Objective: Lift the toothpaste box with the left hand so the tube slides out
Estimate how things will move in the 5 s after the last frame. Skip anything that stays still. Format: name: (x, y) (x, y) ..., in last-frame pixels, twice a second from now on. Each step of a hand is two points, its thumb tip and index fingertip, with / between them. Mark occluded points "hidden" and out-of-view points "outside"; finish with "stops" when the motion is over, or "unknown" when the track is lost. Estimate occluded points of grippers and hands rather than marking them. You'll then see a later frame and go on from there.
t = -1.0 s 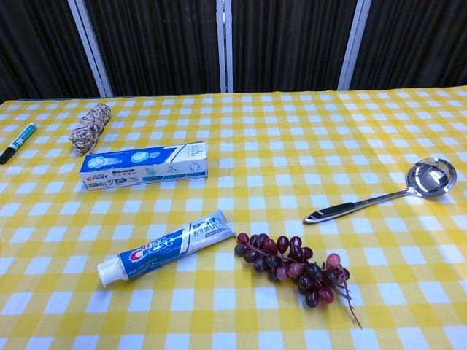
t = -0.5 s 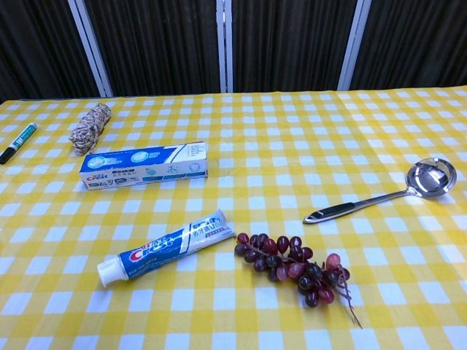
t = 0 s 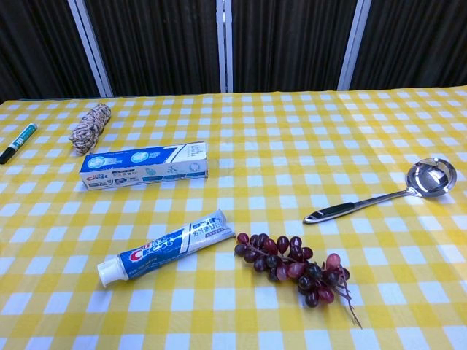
blue and white toothpaste box: (144, 166) (144, 166) (144, 166) (144, 166) (144, 166) (144, 167) (141, 154) (128, 118) (80, 28) (77, 5) (87, 12)
blue and white toothpaste tube: hidden hidden hidden hidden hidden hidden hidden hidden hidden (171, 101) (163, 127)
left robot hand: outside outside (45, 171)/(74, 120) (80, 179)/(104, 136) (105, 184)/(125, 144) (130, 180)/(140, 151) (128, 165)/(138, 137) (112, 129)/(126, 99) (55, 34)/(73, 0) (47, 1)/(73, 0) outside

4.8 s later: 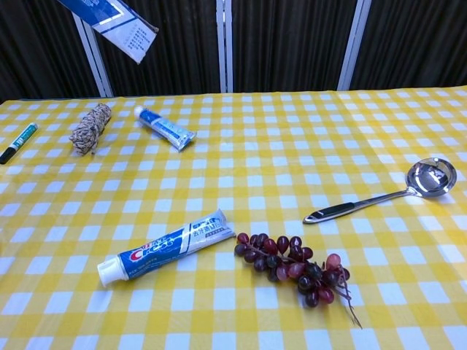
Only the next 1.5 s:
blue and white toothpaste box: (79, 1) (99, 28) (146, 137) (156, 162)
left robot hand: outside (80, 43)/(102, 2) (103, 119)/(137, 51) (28, 174)/(48, 77)

